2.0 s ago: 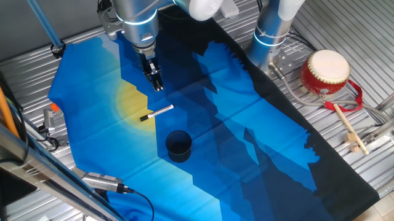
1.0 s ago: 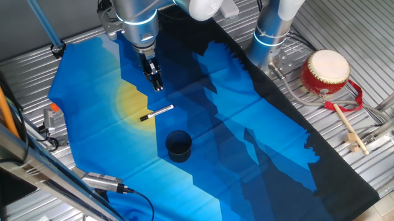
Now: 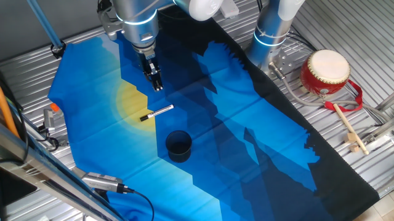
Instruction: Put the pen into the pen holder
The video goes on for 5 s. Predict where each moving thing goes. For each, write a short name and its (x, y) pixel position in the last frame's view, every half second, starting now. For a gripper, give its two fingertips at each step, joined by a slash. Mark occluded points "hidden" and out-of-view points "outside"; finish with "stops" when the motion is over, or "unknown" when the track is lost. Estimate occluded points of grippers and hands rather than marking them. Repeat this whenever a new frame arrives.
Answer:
gripper: (157, 92)/(146, 72) (152, 86)/(145, 72) (150, 80)/(148, 75) (149, 78)/(149, 78) (149, 78)/(149, 78) (149, 78)/(149, 78) (149, 78)/(149, 78) (150, 77)/(150, 77) stops

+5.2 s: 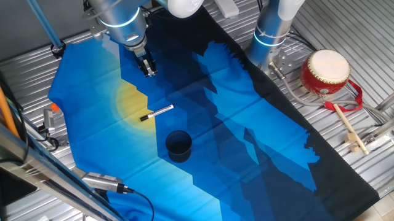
gripper: (152, 76)/(152, 76) (152, 76)/(152, 76) (152, 76)/(152, 76) (152, 76)/(152, 76) (152, 76)/(152, 76) (152, 76)/(152, 76) (152, 76)/(152, 76) (153, 82)/(153, 82) (155, 93)/(155, 93) (159, 104)/(159, 104) (160, 108)/(160, 108)

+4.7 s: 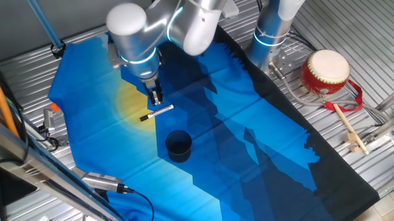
white marker pen with black cap: (157, 113) (157, 113) (157, 113) (157, 113) (157, 113) (157, 113) (156, 111) (154, 103) (145, 99) (137, 95) (140, 104)
gripper: (159, 106)/(159, 106) (161, 109)/(161, 109) (163, 115)/(162, 111) (164, 114)/(163, 110) (164, 112)/(163, 108) (168, 113)/(166, 109) (167, 112)/(167, 109) (166, 104)/(165, 101) (155, 92)/(154, 89) (150, 93)/(149, 90) (154, 104)/(154, 101)

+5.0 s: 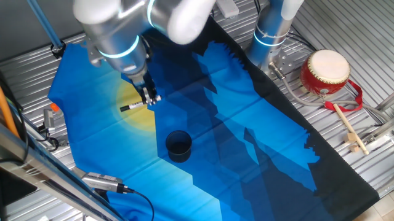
white marker pen with black cap: (140, 104) (145, 113) (150, 115) (151, 116) (151, 116) (151, 116) (151, 115) (151, 116) (151, 116) stops
gripper: (154, 104)/(154, 101) (158, 113)/(158, 110) (163, 113)/(163, 110) stops

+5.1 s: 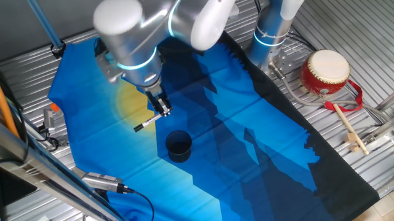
white marker pen with black cap: (153, 119) (161, 132) (166, 135) (169, 134) (168, 134) (169, 133) (169, 133) (173, 132) (181, 130) (183, 132) (185, 133)
gripper: (165, 115)/(164, 112) (172, 125)/(170, 122) (178, 130)/(176, 127) (180, 130)/(179, 127) (181, 129)/(179, 127) (180, 129)/(179, 127) (180, 130)/(178, 127) (183, 129)/(182, 126) (193, 126)/(192, 123) (194, 128)/(192, 125) (196, 129)/(195, 127)

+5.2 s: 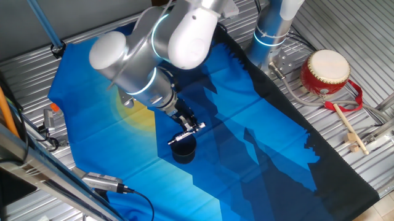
white marker pen with black cap: (187, 134) (187, 134) (187, 134) (187, 133) (188, 133) (190, 134) (192, 134) (193, 134) (194, 137) (194, 141) (195, 143)
gripper: (198, 129)/(197, 127) (198, 130)/(197, 127) (198, 129)/(196, 127) (198, 129)/(196, 127) (197, 130)/(196, 127) (202, 130)/(200, 127) (205, 129)/(204, 127) (206, 130)/(205, 127) (206, 131)/(205, 128) (206, 138)/(205, 135) (207, 137)/(205, 135)

